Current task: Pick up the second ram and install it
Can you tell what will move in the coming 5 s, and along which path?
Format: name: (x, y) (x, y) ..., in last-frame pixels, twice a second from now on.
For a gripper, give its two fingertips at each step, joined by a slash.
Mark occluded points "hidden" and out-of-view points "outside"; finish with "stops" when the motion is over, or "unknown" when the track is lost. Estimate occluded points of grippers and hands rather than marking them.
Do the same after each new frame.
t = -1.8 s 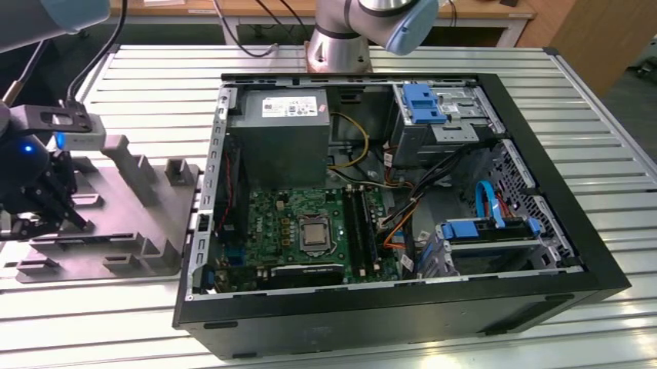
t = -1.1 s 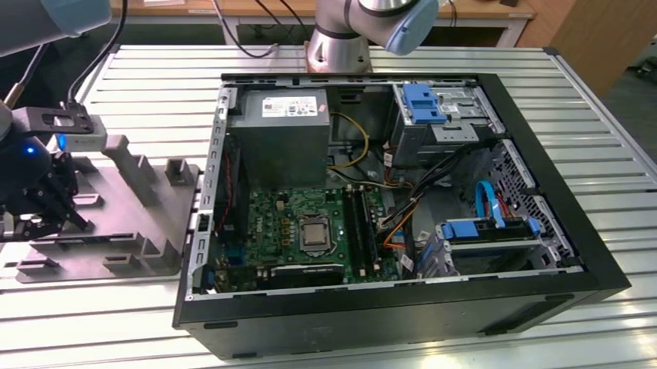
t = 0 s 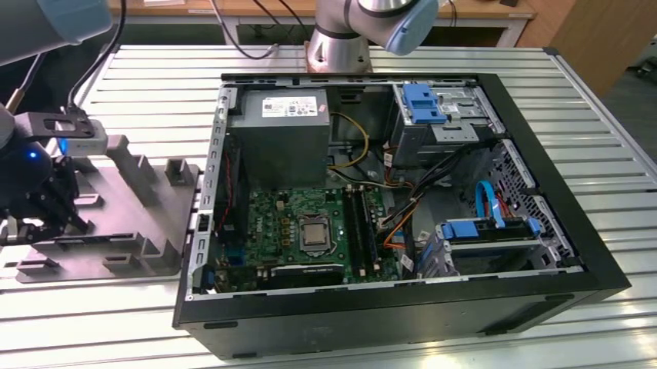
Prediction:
gripper: (84, 237)/(84, 237) (82, 238)/(82, 239) (82, 239)/(82, 240) (82, 239)/(82, 239) (81, 239)/(81, 239) (81, 239)/(80, 240) (83, 233)/(78, 246) (85, 232)/(78, 249) (87, 235)/(81, 251) stops

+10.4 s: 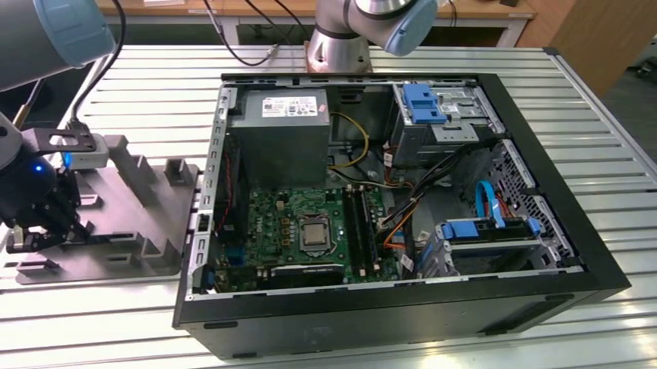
RAM stick: (84, 241) (84, 241) (84, 241) (81, 239) (75, 235) (67, 227) (57, 219) (46, 210) (34, 199) (22, 189) (10, 178)
gripper: (86, 243)/(85, 244) (86, 243)/(85, 244) (86, 243)/(85, 244) (86, 243)/(85, 244) (79, 237)/(78, 238) (69, 230)/(69, 231) (59, 221)/(59, 222) (49, 213)/(49, 214) (38, 203)/(37, 204) (25, 193)/(25, 194) (11, 182)/(11, 183)

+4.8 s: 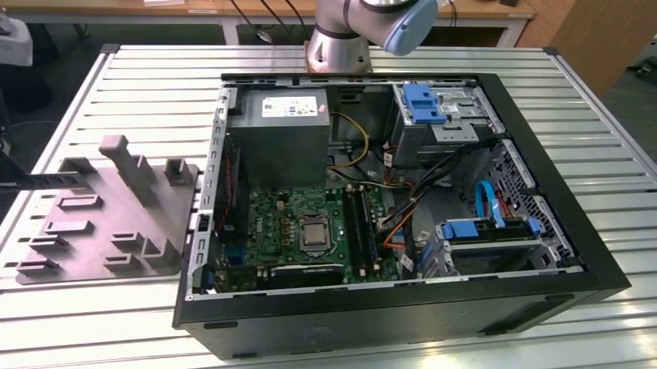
RAM stick: (15, 182) (5, 172) (1, 163) (0, 157) (0, 148) (0, 139) (0, 130) (0, 121) (0, 114) stops
gripper: (17, 186)/(16, 187) (4, 175)/(3, 176) outside outside outside outside outside outside outside outside outside

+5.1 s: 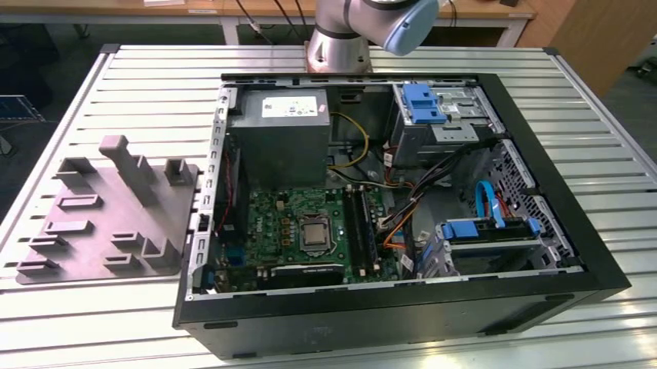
RAM stick: (0, 110) (0, 109) (2, 108) (7, 108) (11, 108) (25, 108) (42, 108) (68, 107) (93, 106) (117, 106) (140, 105)
gripper: outside outside outside outside (6, 113)/(6, 114) (22, 112)/(21, 113) (39, 112)/(39, 113) (64, 111)/(64, 112) (92, 110)/(91, 112) (115, 110)/(114, 111) (137, 109)/(137, 110)

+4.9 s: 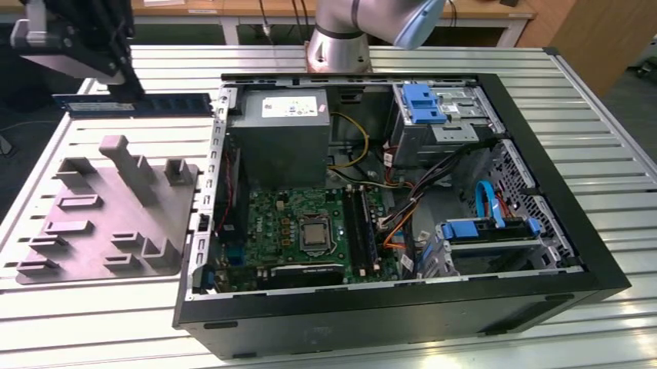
RAM stick: (135, 106) (158, 105) (182, 105) (207, 105) (232, 104) (257, 103) (282, 103) (298, 105) (312, 108) (327, 111) (335, 116)
gripper: (133, 109)/(132, 110) (156, 109)/(155, 110) (180, 108)/(180, 109) (205, 108)/(205, 109) (230, 107)/(230, 108) (255, 107)/(255, 108) (279, 106)/(279, 107) (303, 106)/(303, 107) (323, 107)/(323, 108) (330, 112)/(331, 113) (334, 119)/(334, 119)

